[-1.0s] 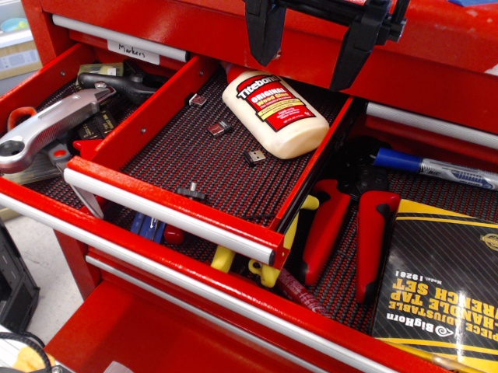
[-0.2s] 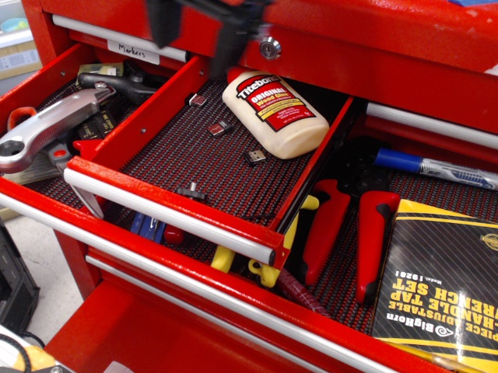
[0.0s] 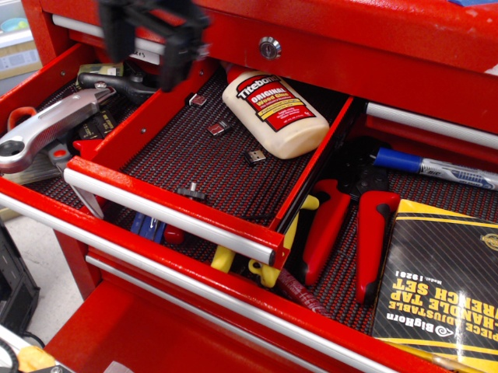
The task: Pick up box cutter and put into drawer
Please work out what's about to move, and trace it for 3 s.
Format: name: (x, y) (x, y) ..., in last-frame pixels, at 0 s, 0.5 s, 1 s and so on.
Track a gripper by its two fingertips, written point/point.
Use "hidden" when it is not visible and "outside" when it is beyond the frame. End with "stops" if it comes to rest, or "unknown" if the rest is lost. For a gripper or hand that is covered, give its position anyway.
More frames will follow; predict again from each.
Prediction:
silver box cutter: (51, 127) (51, 127) (51, 127) (50, 123) (51, 107) (93, 65) (164, 76)
black robot gripper: (117, 62)/(166, 92) (71, 89)/(115, 118) (49, 110)/(88, 136) (35, 123)/(68, 146) (38, 113)/(68, 127) (80, 69)/(122, 81) (145, 78)/(195, 88)

